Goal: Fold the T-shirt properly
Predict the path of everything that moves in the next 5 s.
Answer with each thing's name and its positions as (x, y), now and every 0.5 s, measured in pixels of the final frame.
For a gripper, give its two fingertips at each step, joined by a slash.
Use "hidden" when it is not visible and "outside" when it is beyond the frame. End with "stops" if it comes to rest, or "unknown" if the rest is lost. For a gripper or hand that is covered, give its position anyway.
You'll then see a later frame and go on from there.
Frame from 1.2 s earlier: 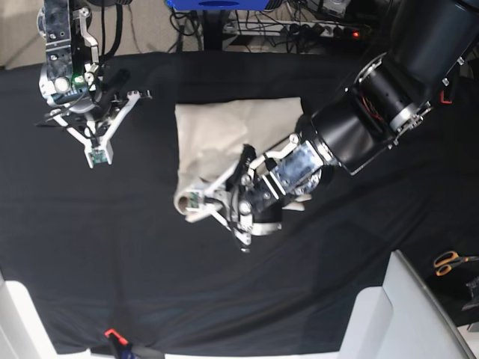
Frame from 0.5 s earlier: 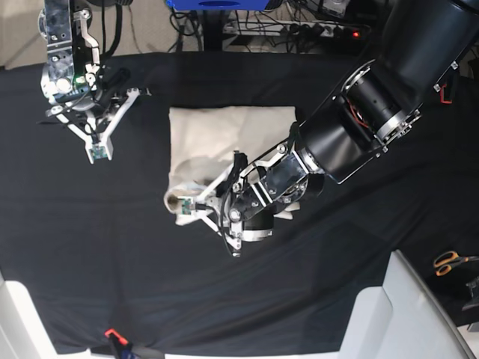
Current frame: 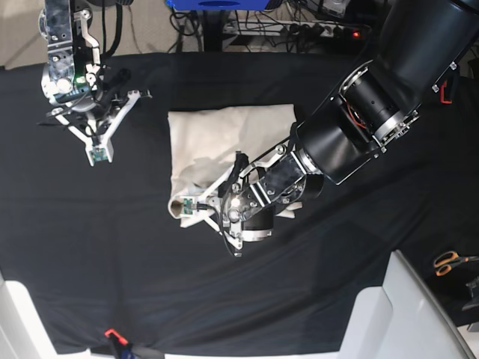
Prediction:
robot's left gripper: (229, 203)/(229, 199) (231, 220)/(231, 201) (231, 261)/(230, 225) (259, 188)/(259, 188) (249, 134)/(249, 134) (263, 113)/(263, 113) (275, 132)/(274, 132) (276, 114)/(276, 114) (285, 100)/(285, 100) (319, 84)/(319, 84) (326, 20)/(326, 20)
robot's right gripper: (114, 128)/(113, 128) (114, 128)/(114, 128) (115, 128)/(115, 128) (155, 122)/(155, 122) (201, 130)/(201, 131) (195, 117)/(195, 117) (204, 130)/(204, 131) (202, 139)/(201, 139) (200, 127)/(199, 128) (171, 116)/(170, 116) (94, 65)/(93, 65)

